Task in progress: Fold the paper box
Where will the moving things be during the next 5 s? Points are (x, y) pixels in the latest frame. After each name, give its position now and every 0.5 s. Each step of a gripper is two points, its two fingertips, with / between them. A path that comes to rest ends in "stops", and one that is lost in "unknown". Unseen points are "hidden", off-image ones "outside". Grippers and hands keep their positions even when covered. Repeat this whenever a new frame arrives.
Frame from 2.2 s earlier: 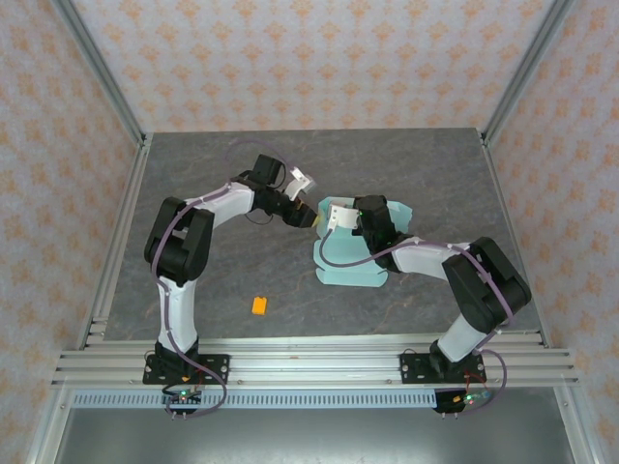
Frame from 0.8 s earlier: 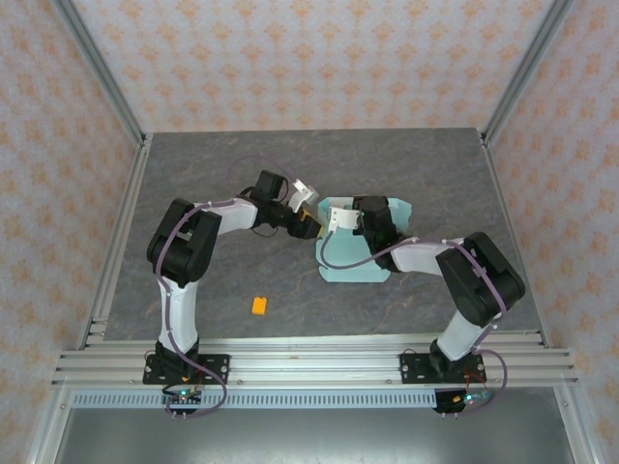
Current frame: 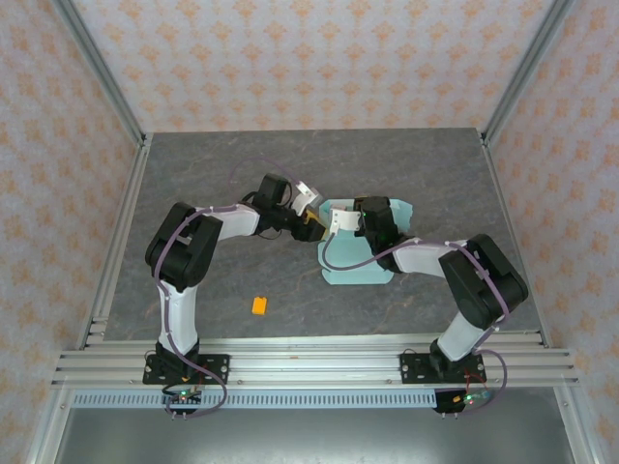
robot's left gripper: (320, 223)/(328, 231) (320, 219)/(327, 227) (321, 218)/(329, 225) (322, 214)/(331, 224) (318, 216)/(327, 227) (301, 209)/(311, 220) (309, 211)/(317, 219) (318, 216)/(324, 222) (323, 216)/(330, 224) (319, 224)/(328, 232) (319, 224)/(328, 232)

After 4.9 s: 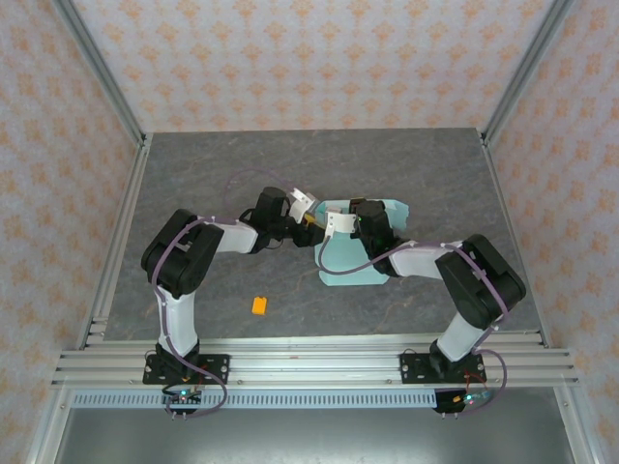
robot's left gripper: (319, 224)/(328, 232) (319, 224)/(329, 233) (304, 216)/(316, 227) (301, 217)/(310, 223) (320, 220)/(326, 226) (322, 218)/(331, 226) (324, 217)/(333, 223) (325, 213)/(335, 217) (323, 212)/(330, 213) (322, 212)/(326, 212) (322, 212)/(325, 212)

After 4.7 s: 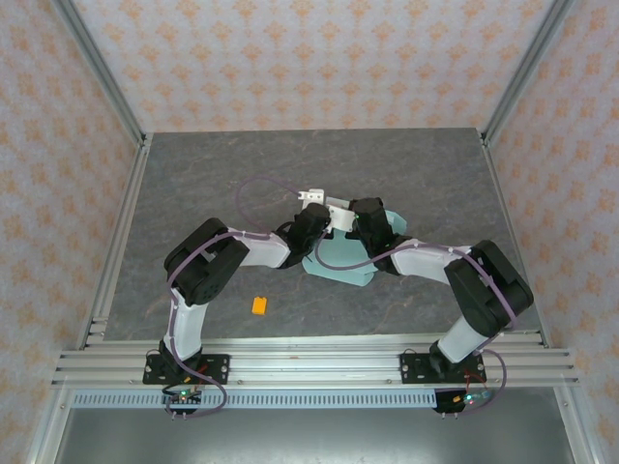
mint green paper box: (350, 240) (350, 241) (345, 241) (346, 241) (339, 237) (327, 232) (321, 232) stops
robot's left gripper: (321, 212)/(325, 212) (323, 212)/(326, 212) (317, 209)/(327, 209) (322, 213)/(326, 213) (315, 212)/(317, 212) (298, 207)/(300, 207) (287, 211)/(290, 211) stops
robot's right gripper: (350, 205)/(350, 205) (351, 206)/(351, 206) (351, 205)/(352, 205) (350, 206)/(350, 206) (342, 206)/(348, 196) (355, 193)/(375, 182) (335, 187)/(361, 185) (332, 196)/(356, 198) (323, 198)/(335, 204) (331, 193)/(338, 199) (348, 212)/(369, 220)

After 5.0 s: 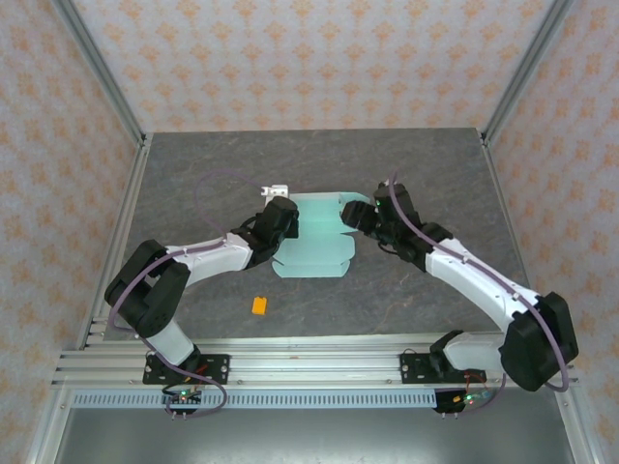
mint green paper box: (317, 232) (317, 232) (316, 232) (315, 233) (312, 236) (310, 236) (310, 229) (309, 221) (307, 223) stops
robot's right gripper: (348, 211)/(369, 219) (341, 221)/(363, 228) (338, 217)/(355, 224) (334, 219)/(348, 224) (329, 225)/(339, 227) (329, 226)/(341, 228) (358, 209)/(375, 209) (374, 205)/(390, 206) (355, 207)/(368, 203) (343, 213)/(352, 207) (336, 214)/(344, 208)

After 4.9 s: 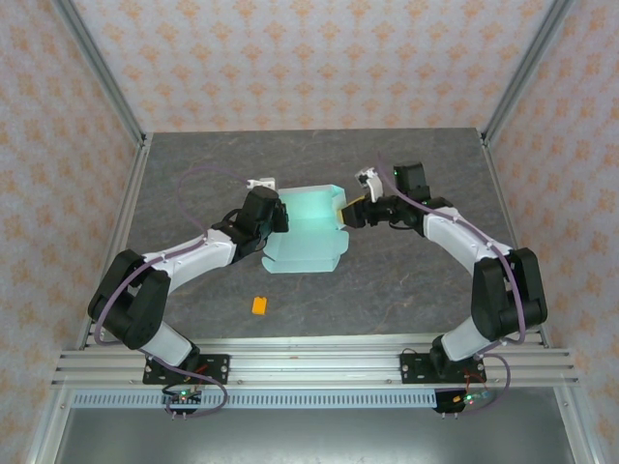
mint green paper box: (306, 227) (308, 225) (310, 223) (312, 221) (317, 220) (320, 219) (314, 221) stops
robot's right gripper: (338, 214)/(346, 208) (333, 211)/(340, 206) (332, 204)/(341, 199) (336, 199)/(341, 197) (342, 194)/(347, 193) (349, 189)/(355, 189) (341, 192)/(358, 190) (325, 200)/(350, 196) (335, 209)/(358, 205) (342, 215)/(352, 213) (346, 210)/(352, 210)

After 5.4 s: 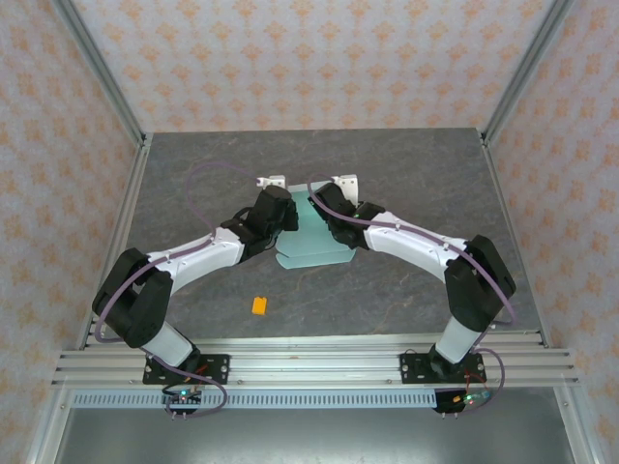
mint green paper box: (316, 224) (312, 227) (304, 230) (302, 240) (302, 247) (305, 248) (307, 247) (307, 247) (304, 246) (299, 242) (297, 241)
robot's left gripper: (286, 206)/(289, 206) (285, 209)/(287, 209) (276, 212)/(278, 212) (281, 231)/(283, 231) (282, 242)/(284, 243) (286, 236)/(291, 239) (292, 209)/(304, 215) (234, 212)/(251, 213) (234, 249)/(250, 248) (237, 252)/(252, 251) (257, 232)/(271, 231)
robot's right gripper: (346, 209)/(353, 208) (327, 208)/(347, 206) (343, 197)/(368, 195) (352, 206)/(376, 204) (357, 222)/(380, 220) (359, 226)/(381, 224) (358, 229)/(381, 228) (355, 228)/(375, 229) (349, 237)/(366, 236) (329, 257)/(343, 256) (342, 238)/(356, 239)

